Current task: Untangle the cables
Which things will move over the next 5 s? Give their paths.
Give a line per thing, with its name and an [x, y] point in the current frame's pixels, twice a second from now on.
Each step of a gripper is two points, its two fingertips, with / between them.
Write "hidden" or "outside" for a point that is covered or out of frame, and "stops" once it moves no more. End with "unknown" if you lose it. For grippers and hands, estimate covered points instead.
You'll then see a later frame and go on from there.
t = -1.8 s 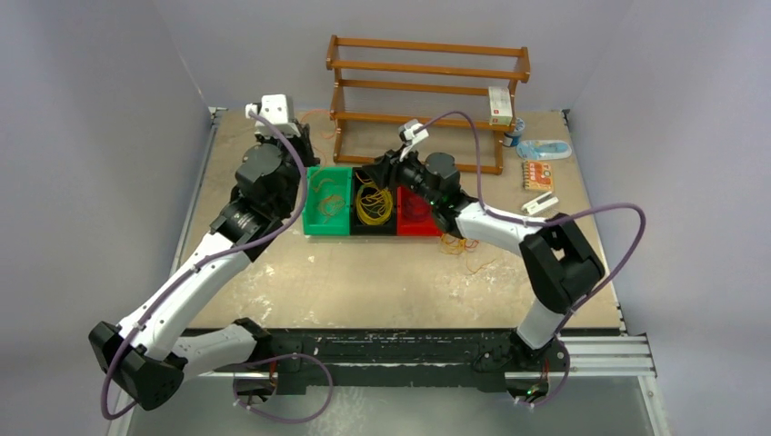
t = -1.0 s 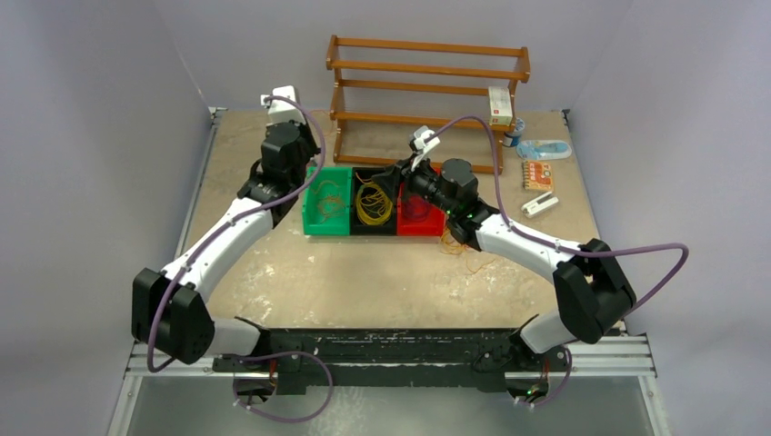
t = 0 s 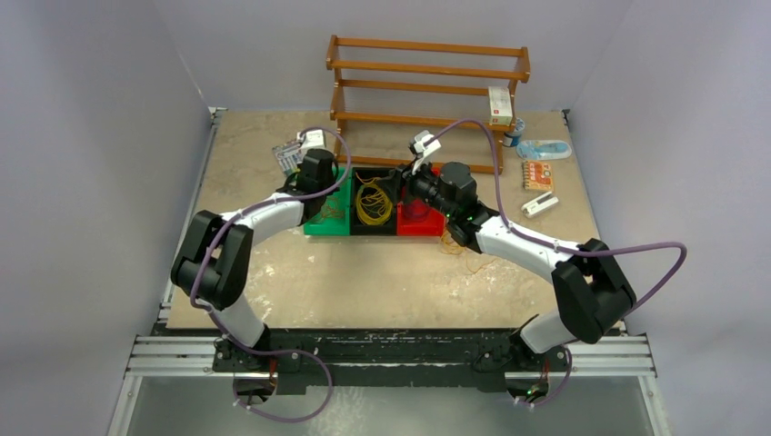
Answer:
orange cable: [463, 232] [463, 232] [463, 232] [463, 232] [463, 232] [463, 232] [463, 231] [467, 216] [468, 191] [466, 179] [463, 175]
robot's left gripper: [325, 179]/[326, 179] [315, 189]/[317, 189] [311, 180]/[319, 177] [315, 168]/[326, 165] [313, 163]/[330, 159] [315, 161]/[332, 157] [316, 160]/[333, 156] [333, 149]/[351, 148] [385, 145]/[400, 151] [420, 154]/[432, 164] [442, 155]/[453, 167]
robot's right gripper: [377, 180]/[388, 172] [377, 181]/[389, 172] [378, 181]/[390, 172] [420, 167]/[435, 166] [467, 186]/[481, 192] [468, 204]/[480, 210] [473, 210]/[475, 211] [484, 182]/[484, 182] [487, 149]/[487, 149] [486, 138]/[486, 138] [475, 140]/[475, 140]

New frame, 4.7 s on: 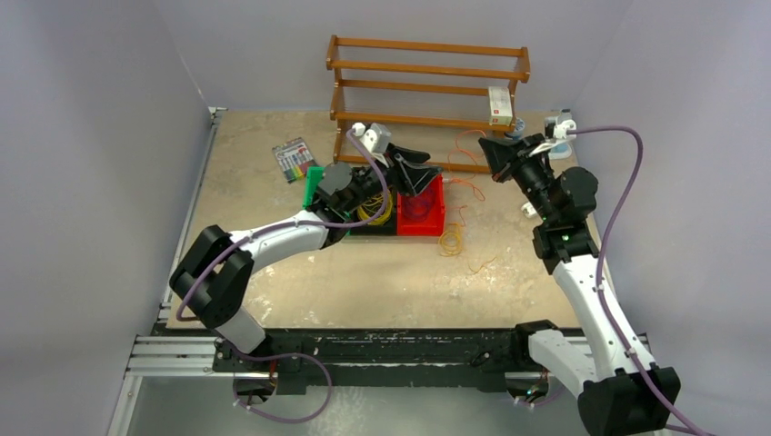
orange cable: [465, 175] [463, 175] [468, 170] [476, 156] [486, 131] [487, 125] [468, 133] [469, 139] [459, 145] [450, 151] [456, 148]
thin yellow cable: [455, 245] [455, 245] [455, 245] [456, 244] [456, 243] [455, 236] [458, 201] [458, 201] [451, 201] [444, 199] [454, 199]
robot's left gripper: [430, 155]/[441, 166] [447, 153]/[458, 165] [474, 173]/[481, 180] [477, 193]/[479, 196] [473, 203]/[475, 205] [473, 186]/[474, 187] [473, 135]/[474, 136] [472, 133]/[473, 134] [468, 117]/[469, 117] [469, 111]/[470, 112] [473, 112]/[474, 113]
robot's right gripper: [482, 137]/[482, 137] [475, 140]/[475, 140] [474, 130]/[474, 130] [491, 107]/[491, 107] [523, 78]/[523, 78] [516, 80]/[516, 80] [508, 105]/[508, 105] [493, 136]/[494, 135] [490, 155]/[506, 153] [480, 157]/[500, 153] [467, 150]/[486, 141]

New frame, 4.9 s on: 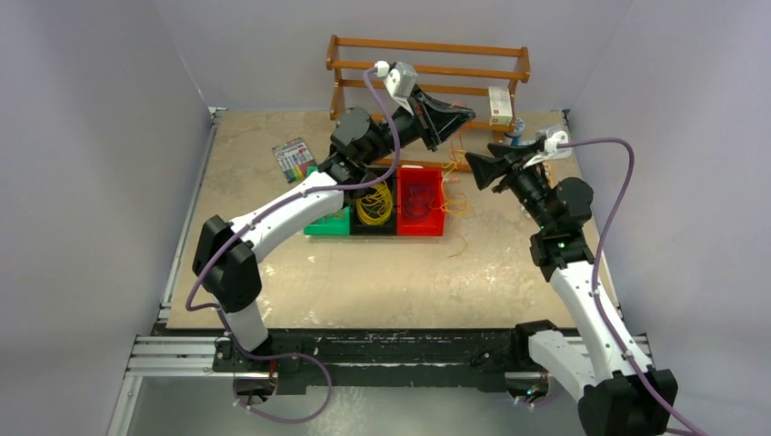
orange cable: [457, 147] [455, 155] [455, 155] [420, 155] [354, 172] [338, 180] [335, 185] [331, 190] stops
thin yellow cable: [454, 199] [450, 204] [447, 212] [444, 219] [443, 220] [442, 220] [441, 221] [441, 222] [441, 222] [442, 221] [456, 206]
robot's left gripper: [473, 112]/[474, 113] [477, 113]/[478, 114] [482, 96]/[483, 97] [426, 75]/[428, 76] [322, 58]/[324, 58] [306, 85]/[308, 84] [294, 102]/[296, 102] [296, 105]/[298, 105] stops
robot's right gripper: [468, 152]/[487, 143] [458, 143]/[472, 136] [459, 164]/[463, 163] [465, 177]/[477, 176] [457, 187]/[473, 184] [436, 198]/[447, 200] [422, 201]/[431, 205] [423, 203]/[434, 209] [423, 206]/[431, 211] [428, 206]/[428, 206] [453, 177]/[453, 177]

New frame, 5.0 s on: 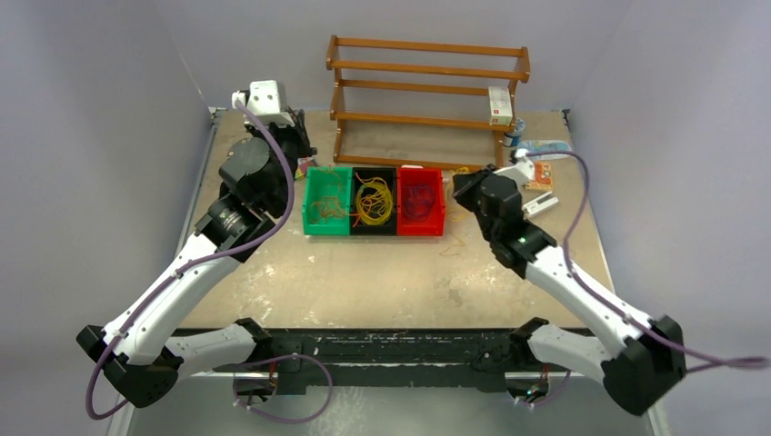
orange cable: [331, 190] [332, 190] [333, 190] [334, 189] [336, 188] [339, 186] [340, 185] [340, 181] [338, 176] [333, 162] [333, 155]
thin yellow cable: [458, 205] [475, 232] [486, 248] stops
robot's left gripper: [299, 109]/[301, 109] [301, 109]/[303, 109] [308, 111]/[310, 111] [311, 109]/[313, 110] [316, 112]/[318, 112] [317, 112]/[319, 112] [322, 112]/[324, 112] [324, 105]/[326, 105] [309, 92]/[310, 92] [302, 72]/[304, 72] [300, 66]/[302, 66]
robot's right gripper: [457, 176]/[457, 176] [483, 192]/[495, 201] [525, 171]/[553, 195] [520, 189]/[554, 201] [513, 195]/[547, 202] [516, 182]/[550, 191] stops

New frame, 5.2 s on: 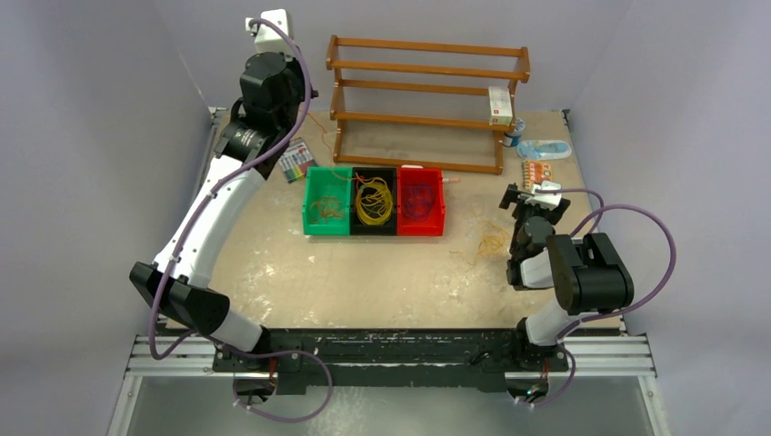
orange cable: [333, 154] [333, 154] [333, 154] [333, 154] [332, 153] [330, 146] [324, 126] [319, 113] [317, 112] [317, 113] [319, 122]
robot's left gripper: [302, 66]/[303, 66] [306, 68]/[308, 68] [307, 68]/[309, 68] [305, 68]/[307, 67] [304, 67]/[305, 67] [296, 58]/[298, 58] [293, 25]/[294, 24] [283, 1]/[285, 1] [279, 3]/[281, 3] [278, 9]/[280, 9] [274, 60]/[276, 60]
robot's right gripper: [516, 182]/[550, 191] [516, 182]/[550, 191] [516, 182]/[550, 191] [517, 188]/[552, 197] [539, 145]/[574, 161] [517, 154]/[551, 166] [477, 150]/[509, 143] [410, 164]/[433, 140] [355, 169]/[367, 141] [345, 170]/[349, 159] [354, 141]/[354, 141]

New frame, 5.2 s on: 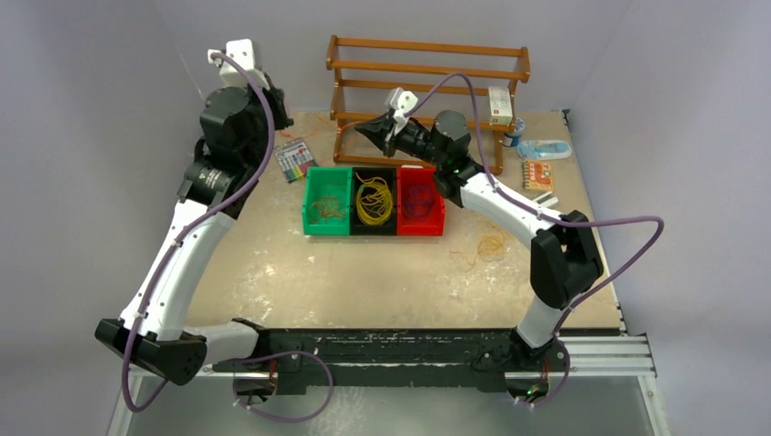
orange cable: [319, 125] [317, 148] [316, 174] [317, 183] [318, 191] [320, 195] [323, 197] [325, 199] stops
robot's left gripper: [279, 90]/[281, 90] [280, 126]/[281, 126] [287, 157]/[288, 157] [292, 163]/[293, 163] [293, 166]/[295, 166] [302, 163]/[303, 162] [322, 163]/[323, 163] [326, 174]/[332, 173] [314, 170]/[329, 167] [320, 168]/[322, 167] [327, 181]/[328, 181]
robot's right gripper: [355, 126]/[355, 126] [330, 129]/[330, 129] [324, 152]/[324, 152] [328, 157]/[328, 157] [326, 172]/[333, 161] [336, 174]/[346, 158] [368, 175]/[385, 160] [384, 172]/[402, 158] stops

